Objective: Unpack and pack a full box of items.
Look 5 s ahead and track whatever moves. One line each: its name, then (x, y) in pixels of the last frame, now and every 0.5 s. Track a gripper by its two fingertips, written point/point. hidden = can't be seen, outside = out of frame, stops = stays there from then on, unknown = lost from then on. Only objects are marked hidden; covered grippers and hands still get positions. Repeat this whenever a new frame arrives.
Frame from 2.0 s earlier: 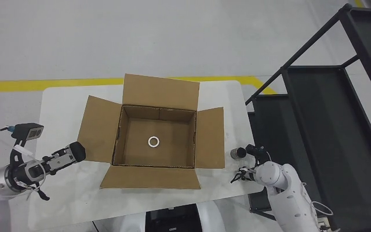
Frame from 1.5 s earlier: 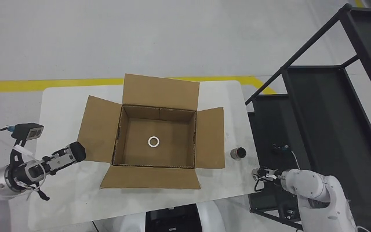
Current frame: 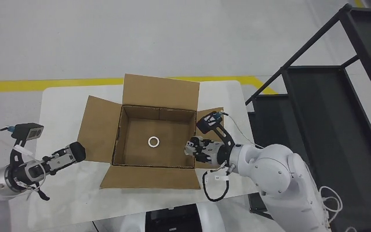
small gray metal block: (190, 147) (179, 150) (167, 148) (156, 147) (149, 146) stops
dark metal cylinder: hidden (238, 153) (238, 153) (238, 153) (238, 153) (238, 153) (238, 153) (238, 153) (241, 153) (250, 147) (251, 134)
robot's right gripper: (187, 147)/(189, 146) (173, 150)/(182, 145) (176, 155)/(202, 134) (231, 153)/(247, 136) (241, 142)/(264, 143) (236, 147)/(261, 153) (227, 148)/(252, 154) (227, 149)/(249, 154) (236, 151)/(245, 154) (248, 145)/(258, 147) (254, 133)/(264, 132)

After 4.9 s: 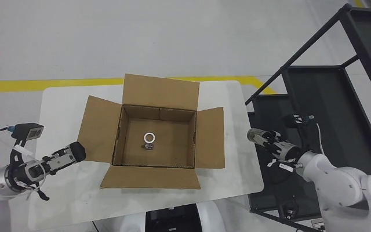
dark metal cylinder: (256, 136) (228, 126) (186, 135) (185, 135) (175, 140) (169, 140) (163, 139) (165, 140) (168, 141) hidden hidden
robot's right gripper: (254, 136)/(265, 136) (227, 131)/(236, 125) (184, 139)/(195, 131) (182, 140)/(194, 133) (172, 145)/(183, 137) (162, 142)/(172, 134) (156, 137)/(168, 131) (157, 137)/(168, 130) (166, 139)/(177, 134) (163, 141)/(174, 136) (146, 143)/(175, 128)

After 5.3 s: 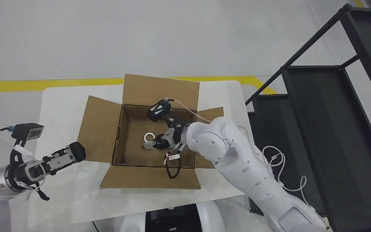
robot's left gripper: (88, 148)/(69, 159) (88, 148)/(69, 159) (88, 148)/(69, 159) (88, 148)/(69, 159) (74, 141)/(43, 150) (65, 141)/(27, 148) (65, 140)/(27, 146) (54, 133)/(18, 135) (54, 132)/(26, 131) (56, 132)/(27, 130) (55, 134)/(25, 133)
robot's right gripper: (144, 148)/(170, 125) (172, 152)/(183, 122) (175, 153)/(185, 123) (175, 153)/(185, 123) (196, 167)/(188, 134) (230, 155)/(206, 131) (241, 141)/(212, 125) (251, 118)/(234, 119) (231, 128)/(224, 131) (203, 142)/(195, 140) (183, 149)/(188, 140)

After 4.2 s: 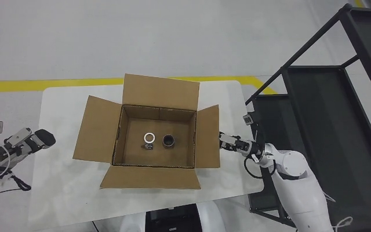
robot's left gripper: (54, 132)/(26, 130) (55, 133)/(26, 132) (55, 134)/(25, 133) (55, 134)/(25, 133) (55, 134)/(25, 133) (56, 134)/(26, 132) (71, 133)/(51, 126) (98, 137)/(78, 140) (121, 137)/(106, 139) (121, 136)/(111, 138) (139, 137)/(139, 136)
robot's right gripper: (222, 137)/(213, 138) (188, 146)/(189, 139) (183, 149)/(188, 140) (170, 143)/(180, 136) (160, 148)/(176, 142) (170, 149)/(172, 140) (193, 139)/(185, 132) (200, 135)/(193, 130) (206, 135)/(201, 133) stops

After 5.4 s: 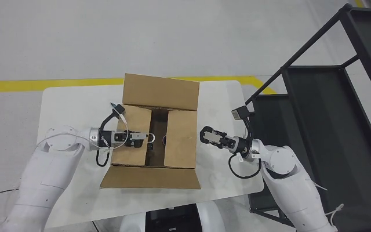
robot's left gripper: (143, 140)/(146, 135) (130, 117)/(117, 119) (103, 105)/(85, 102) (100, 101)/(87, 99) (111, 86)/(103, 84) (112, 84)/(105, 78) (110, 82)/(108, 79) (117, 82)/(118, 77) (123, 82)/(127, 77) (133, 74)/(136, 73) (137, 82)/(134, 84)
robot's right gripper: (206, 135)/(201, 133) (206, 135)/(201, 133) (206, 135)/(201, 133) (206, 135)/(201, 133) (193, 148)/(191, 145) (184, 156)/(184, 156) (183, 157)/(183, 156) (181, 165)/(180, 165) (179, 164)/(179, 164) (179, 163)/(179, 163) (177, 166)/(178, 165)

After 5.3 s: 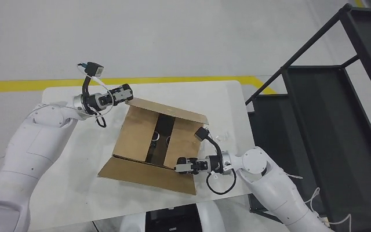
robot's left gripper: (135, 90)/(130, 93) (139, 105)/(137, 107) (143, 111)/(146, 113) (143, 97)/(139, 100) (135, 102)/(122, 102) (124, 99)/(105, 100) stops
robot's right gripper: (177, 169)/(178, 166) (179, 171)/(179, 166) (182, 171)/(182, 165) (190, 171)/(182, 161) (205, 168)/(196, 159) (210, 170)/(209, 169) (206, 186)/(208, 182) (200, 202)/(194, 200) (197, 198)/(180, 195) (196, 160)/(178, 158) (188, 145)/(177, 145)

